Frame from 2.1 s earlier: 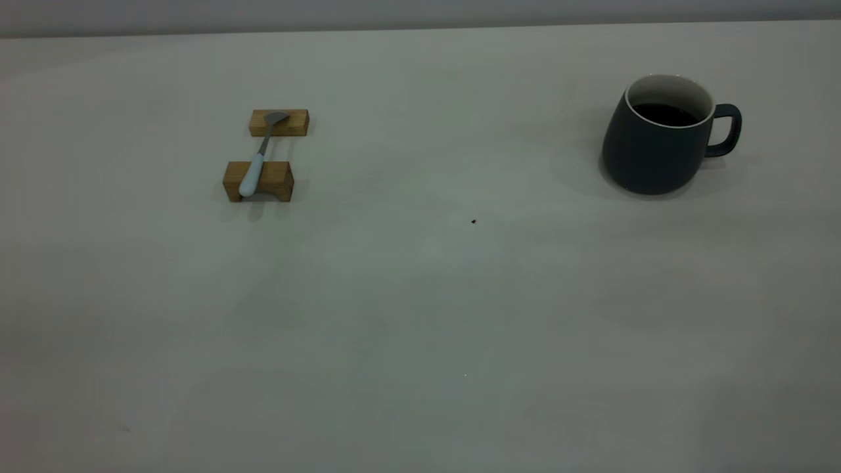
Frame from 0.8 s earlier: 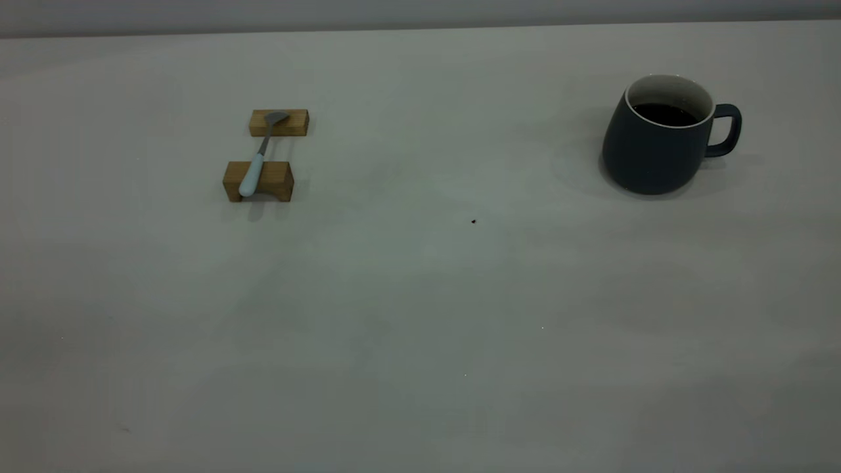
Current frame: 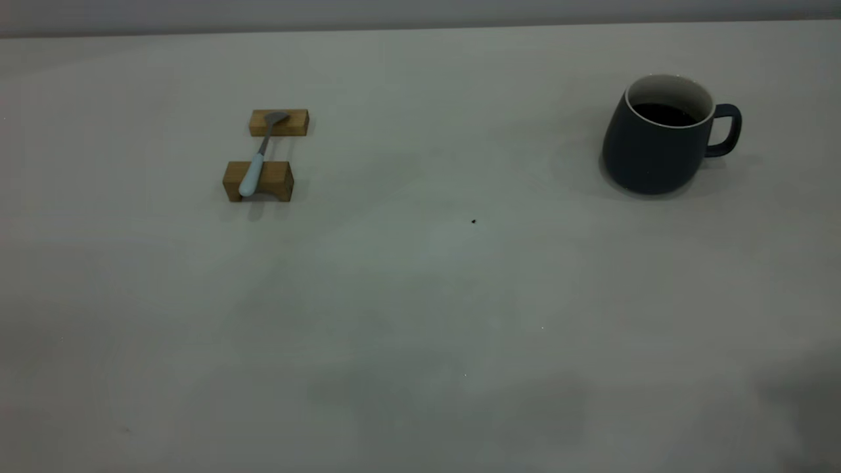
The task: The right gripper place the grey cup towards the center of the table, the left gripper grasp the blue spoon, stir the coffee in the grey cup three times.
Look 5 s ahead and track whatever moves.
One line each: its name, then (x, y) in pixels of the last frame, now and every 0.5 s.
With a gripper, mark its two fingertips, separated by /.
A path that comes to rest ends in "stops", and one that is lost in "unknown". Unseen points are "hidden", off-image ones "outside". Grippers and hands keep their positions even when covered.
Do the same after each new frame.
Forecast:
dark grey cup: (664, 135) (664, 135) (664, 135) (664, 135) (663, 135) (628, 141) (549, 157) (482, 171) (470, 172) stops
robot's right gripper: outside (832, 132)/outside (750, 162)/(766, 122) (742, 140)/(753, 98) (731, 150)/(736, 114) (698, 152)/(700, 138) (599, 172)/(600, 160) (518, 184)/(522, 171) (517, 164)/(543, 114) outside outside

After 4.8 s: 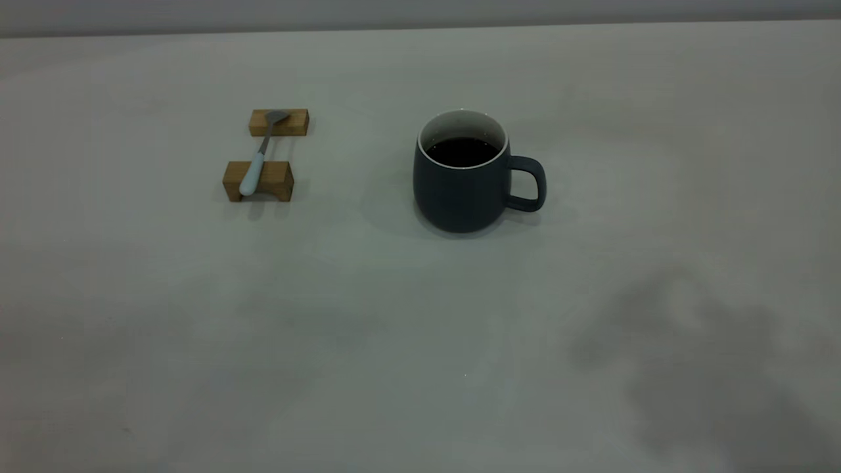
blue-handled spoon: (261, 155) (261, 155) (261, 155) (261, 155) (261, 155) (261, 155) (261, 155) (261, 155) (261, 155) (264, 152) (324, 87)
robot's left gripper: outside outside outside outside outside outside outside (105, 138)/(177, 136) (201, 174)/(261, 176) (237, 192)/(275, 193) (260, 118)/(277, 114)

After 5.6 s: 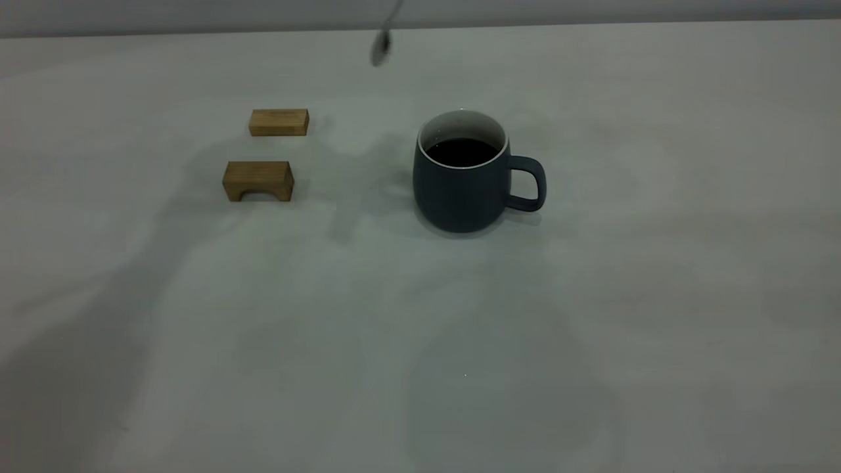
blue-handled spoon: (397, 8) (438, 59) (478, 110) (484, 118) (484, 122) (460, 113) (470, 142) (483, 150) stops
robot's left gripper: outside (515, 31)/(519, 19) (509, 77)/(513, 63) (499, 113)/(504, 102) (514, 101)/(519, 89) (493, 82)/(500, 69) (485, 113)/(492, 102) (468, 128)/(481, 109) (305, 71)/(349, 47) outside outside

